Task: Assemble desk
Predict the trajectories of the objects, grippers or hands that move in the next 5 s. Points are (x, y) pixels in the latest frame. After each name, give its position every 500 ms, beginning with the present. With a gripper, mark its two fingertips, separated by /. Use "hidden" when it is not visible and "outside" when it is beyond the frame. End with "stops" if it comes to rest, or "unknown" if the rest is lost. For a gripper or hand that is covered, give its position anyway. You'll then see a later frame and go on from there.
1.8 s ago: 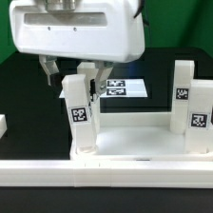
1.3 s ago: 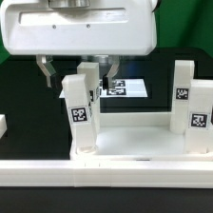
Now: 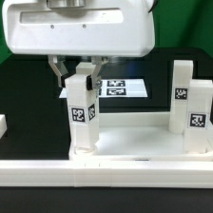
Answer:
gripper: (70, 87)/(89, 88) (76, 87)/(87, 91) (81, 87)/(84, 92) (79, 85)/(89, 94) (67, 86)/(103, 92) (65, 88)/(110, 89) (60, 89)/(107, 88) (67, 90)/(94, 88) (70, 89)/(92, 89) (70, 89)/(87, 91) (77, 89)/(87, 93)

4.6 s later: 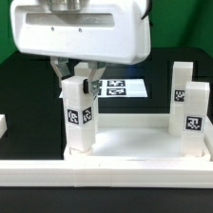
white desk leg: (79, 114) (83, 115) (85, 116) (83, 116) (83, 116) (83, 116) (83, 116) (84, 116) (84, 116) (85, 116) (86, 117)
white desk top with legs: (137, 135) (140, 135) (142, 134) stops
gripper: (71, 89)/(87, 92) (78, 89)/(86, 93) (85, 89)/(86, 95) (78, 87)/(90, 98) (66, 89)/(101, 95) (64, 90)/(108, 91) (60, 91)/(108, 89) (73, 91)/(94, 90) (74, 90)/(93, 92) (80, 90)/(93, 94) (85, 91)/(89, 96)

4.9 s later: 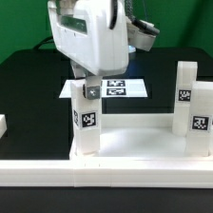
gripper: (84, 91)/(90, 96) (80, 89)/(93, 99) (68, 90)/(102, 98) (64, 93)/(110, 95) (65, 93)/(113, 91) (70, 94)/(105, 92) (77, 93)/(98, 93) (77, 92)/(95, 95) (81, 92)/(92, 97) (83, 92)/(88, 98) (72, 90)/(99, 101)

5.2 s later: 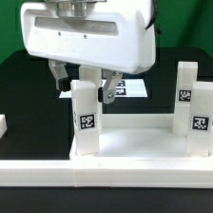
gripper: (67, 91)/(102, 100) (63, 94)/(110, 96) (67, 94)/(115, 93) (72, 95)/(101, 93) (75, 94)/(96, 93) (74, 93)/(93, 96) (79, 93)/(91, 98) (82, 93)/(89, 99) (73, 91)/(101, 101) (66, 93)/(110, 97) (63, 95)/(110, 94)

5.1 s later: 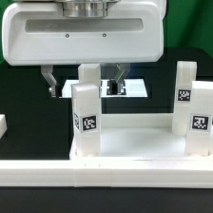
white desk leg: (87, 119) (87, 119) (87, 120) (84, 119) (82, 119) (83, 119) (84, 119) (84, 119) (84, 119) (83, 119) (81, 118)
gripper: (62, 95)/(109, 93) (70, 96)/(99, 94) (74, 95)/(95, 94) (73, 94)/(92, 96) (77, 93)/(90, 97) (80, 93)/(88, 98) (70, 91)/(101, 100) (63, 94)/(108, 97) (59, 96)/(106, 94) (58, 97)/(102, 93) (70, 96)/(91, 94)

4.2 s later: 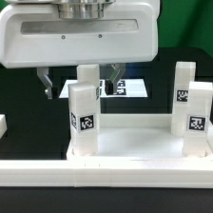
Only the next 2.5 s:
white desk leg: (84, 119) (82, 119) (80, 118) (79, 117) (79, 114) (80, 115)
gripper: (58, 97)/(105, 93) (68, 97)/(93, 94) (69, 96)/(90, 95) (69, 94)/(89, 95) (70, 91)/(88, 94) (62, 80)/(100, 85)

